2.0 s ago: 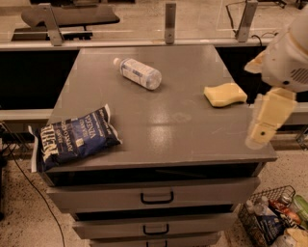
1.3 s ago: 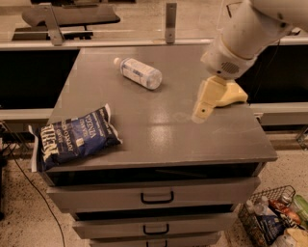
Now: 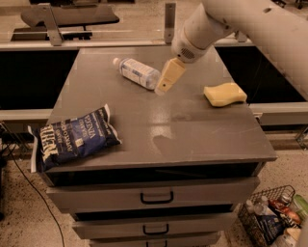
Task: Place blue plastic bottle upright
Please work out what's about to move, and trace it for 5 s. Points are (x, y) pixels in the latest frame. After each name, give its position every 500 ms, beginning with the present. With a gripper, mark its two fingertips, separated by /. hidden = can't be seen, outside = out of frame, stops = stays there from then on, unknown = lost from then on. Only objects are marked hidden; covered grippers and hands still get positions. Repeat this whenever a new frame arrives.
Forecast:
clear plastic bottle with blue label: (139, 74) (139, 74) (139, 74) (139, 74) (139, 74) (139, 74) (139, 74) (139, 74) (139, 72) (138, 70) (139, 61)
robot gripper: (158, 94)/(172, 49) (141, 82)/(157, 44) (129, 78)/(147, 47) (121, 77)/(140, 51) (117, 79)/(137, 53) (118, 80)/(137, 56) (120, 82)/(137, 58) (121, 83)/(136, 60) (123, 78)/(132, 63) (121, 74)/(131, 60) (122, 65)/(131, 51)

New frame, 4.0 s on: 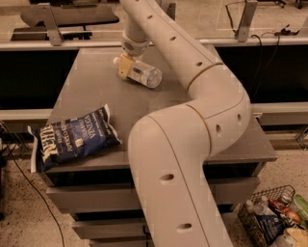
clear plastic bottle with blue label: (139, 72) (138, 70) (139, 61) (143, 51) (149, 50) (146, 54) (146, 55) (149, 58) (153, 65) (160, 71) (167, 77)
robot gripper: (123, 78)/(132, 63) (121, 74)/(131, 60) (122, 65)/(131, 51) (126, 54)/(134, 40) (130, 49)/(141, 34) (127, 52)/(141, 36) (129, 54)/(145, 37) (133, 56)/(150, 39) (138, 63)/(155, 45) (146, 69)/(163, 51) (154, 75)/(170, 57)

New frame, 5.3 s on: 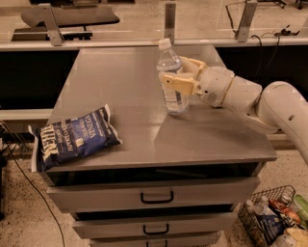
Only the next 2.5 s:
clear plastic bottle with blue label: (173, 79) (177, 81) (182, 83) stops
robot gripper: (160, 78)/(177, 59) (166, 81)/(184, 62) (170, 92)/(193, 63) (172, 107)/(204, 64) (184, 105)/(216, 55) (201, 96)/(229, 41)

